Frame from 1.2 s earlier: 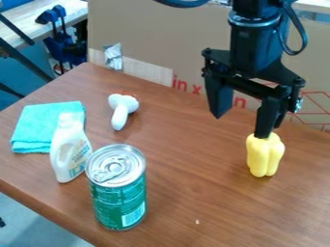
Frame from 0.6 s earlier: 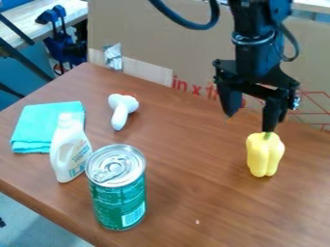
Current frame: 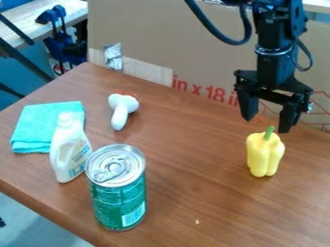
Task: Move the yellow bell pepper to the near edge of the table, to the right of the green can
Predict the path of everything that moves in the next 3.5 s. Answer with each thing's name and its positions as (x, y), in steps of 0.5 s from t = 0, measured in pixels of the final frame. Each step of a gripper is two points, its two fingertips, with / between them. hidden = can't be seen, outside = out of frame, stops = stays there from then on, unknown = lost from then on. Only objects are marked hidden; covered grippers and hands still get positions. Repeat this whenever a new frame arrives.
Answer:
yellow bell pepper: (265, 153) (265, 153) (265, 154) (263, 157) (252, 187) (241, 226) (248, 236) (255, 235)
black robot gripper: (248, 121)/(283, 133) (248, 132)/(280, 144) (254, 138)/(273, 146) (259, 142)/(267, 145) (248, 171)/(257, 175) (237, 208)/(247, 213) (243, 220)/(252, 225) (251, 220)/(259, 226)

